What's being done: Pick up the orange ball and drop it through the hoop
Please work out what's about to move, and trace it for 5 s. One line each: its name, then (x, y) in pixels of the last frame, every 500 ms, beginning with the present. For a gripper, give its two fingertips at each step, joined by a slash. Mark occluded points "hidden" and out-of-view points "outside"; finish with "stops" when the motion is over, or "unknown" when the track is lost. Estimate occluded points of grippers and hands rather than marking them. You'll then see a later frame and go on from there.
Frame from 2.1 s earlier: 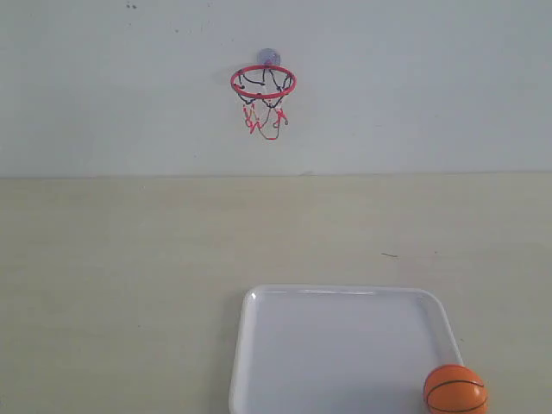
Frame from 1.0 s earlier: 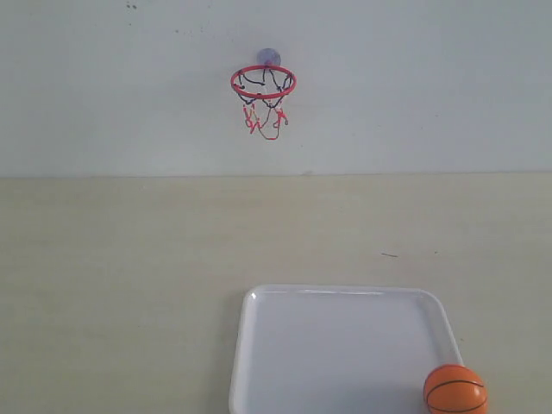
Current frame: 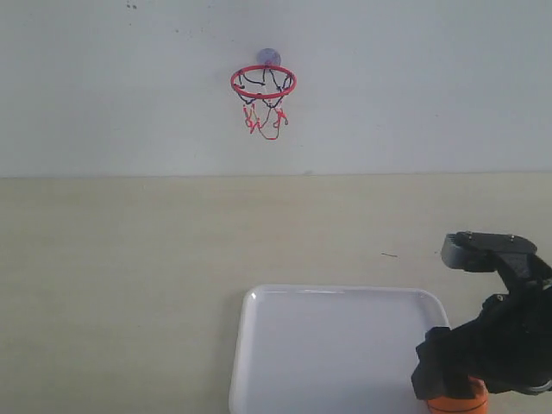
small orange basketball: (455, 395) (452, 396) (449, 397) (447, 391) (417, 330) (316, 118) (285, 62) (270, 42) (266, 48) (262, 100) (207, 147)
robot's right gripper: (418, 394)/(483, 386) (417, 386)/(484, 378) (428, 406)/(475, 400) (427, 403)/(474, 399) (402, 350)/(447, 349) (300, 115)/(334, 126) (264, 52)/(292, 62) (251, 44)/(283, 40) (252, 56)/(284, 53) (247, 55)/(291, 51) (241, 57)/(289, 53)

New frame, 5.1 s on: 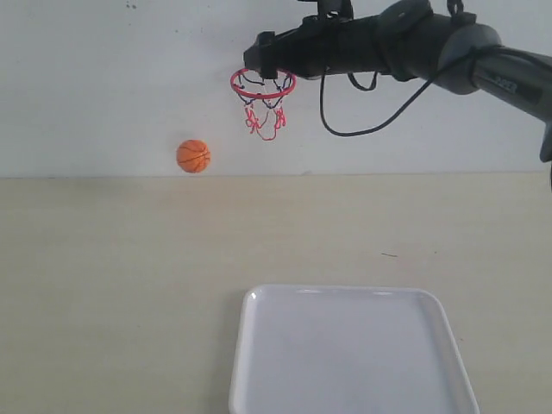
small orange basketball: (193, 156) (124, 212) (47, 260) hidden hidden hidden hidden hidden hidden hidden hidden
robot's right gripper: (247, 63)/(293, 60) (328, 124)/(329, 124) (385, 132)/(386, 132) (424, 222)/(424, 222) (442, 314)/(443, 314) (435, 295)/(436, 295) (499, 312)/(499, 312) outside outside outside outside

